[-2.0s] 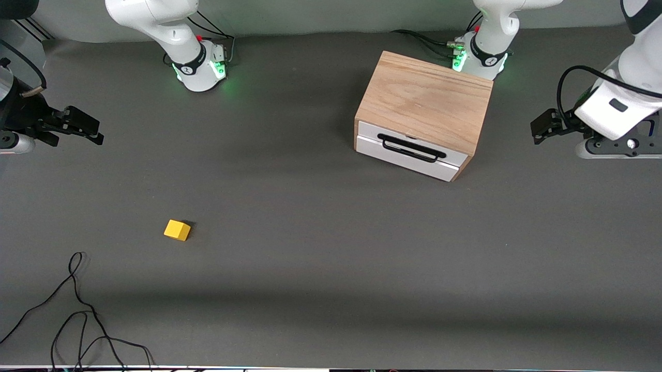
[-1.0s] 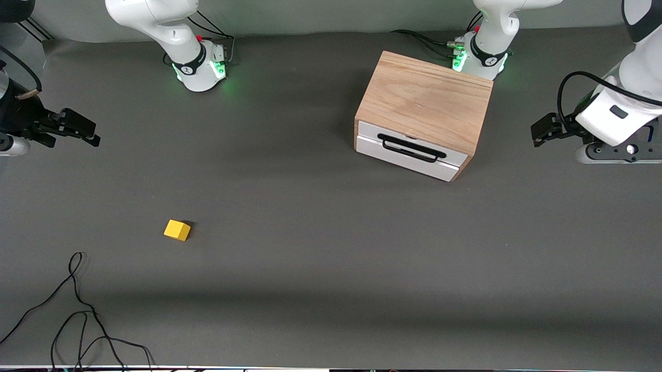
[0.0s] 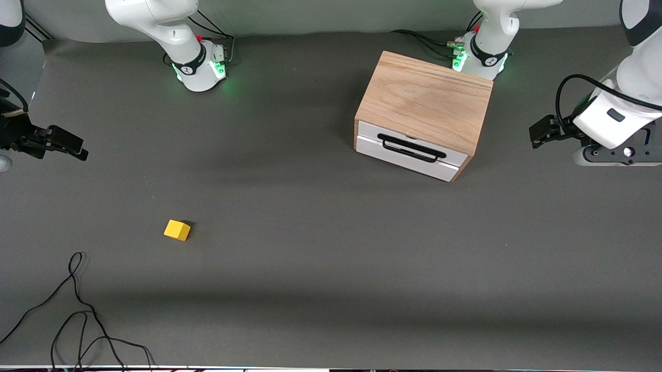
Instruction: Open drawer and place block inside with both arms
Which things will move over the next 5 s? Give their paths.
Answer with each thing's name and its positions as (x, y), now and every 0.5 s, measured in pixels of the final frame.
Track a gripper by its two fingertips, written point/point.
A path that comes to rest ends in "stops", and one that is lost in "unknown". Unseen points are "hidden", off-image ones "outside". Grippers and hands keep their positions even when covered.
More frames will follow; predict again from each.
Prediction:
white-fronted drawer with black handle: (420, 123) (420, 123) (420, 123) (420, 123) (420, 123) (420, 123) (420, 124) (419, 125) (419, 127) (418, 130) (416, 136)
robot's left gripper: (536, 144)/(581, 143) (528, 145)/(572, 141) (484, 148)/(520, 131) (443, 169)/(470, 146) (417, 178)/(438, 152) (414, 176)/(432, 152) (414, 177)/(430, 152) (406, 178)/(420, 154) (414, 166)/(418, 159) (414, 171)/(416, 168) (412, 178)/(414, 175)
robot's right gripper: (46, 155)/(85, 157) (54, 165)/(93, 167) (59, 169)/(98, 171) (61, 168)/(99, 170) (61, 172)/(99, 174) (61, 182)/(99, 183) (62, 183)/(100, 185) (56, 182)/(94, 185) (55, 182)/(93, 185) (60, 182)/(96, 185) (59, 178)/(93, 182)

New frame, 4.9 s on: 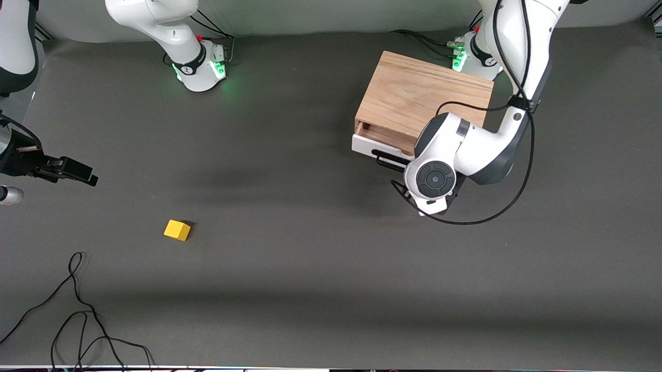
yellow block: (178, 230) (178, 230) (178, 230) (178, 230) (178, 230) (178, 230) (178, 230) (176, 230) (176, 230) (185, 229) (226, 209)
white-fronted drawer with black handle: (416, 134) (414, 142) (411, 152) stops
robot's left gripper: (412, 177)/(414, 173) (409, 184)/(411, 181) (414, 208)/(422, 194) (424, 213)/(444, 186) (497, 159)/(536, 144) (543, 161)/(588, 159) (541, 161)/(585, 159) (551, 147)/(598, 144) (549, 147)/(596, 145) stops
robot's right gripper: (59, 179)/(94, 182) (59, 179)/(93, 182) (66, 185)/(100, 188) (73, 198)/(107, 199) (119, 226)/(151, 226) (147, 229)/(175, 229) (156, 228)/(182, 229) (158, 230)/(184, 230) (160, 229)/(185, 229) (168, 232)/(183, 232) (210, 209)/(229, 210)

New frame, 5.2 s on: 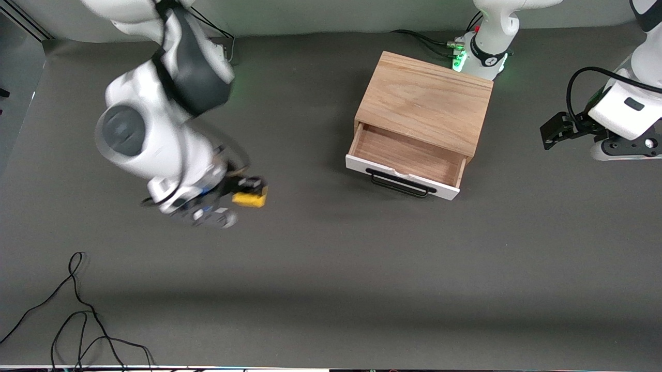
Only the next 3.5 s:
yellow block: (250, 195) (347, 155) (377, 151) (388, 150) (386, 152) stops
robot's right gripper: (239, 191)/(259, 193) (338, 149)/(358, 151) (373, 147)/(392, 148) (377, 145)/(395, 147) (376, 148)/(393, 150) (373, 148)/(395, 151) (359, 150)/(392, 156) (228, 185)/(264, 192)

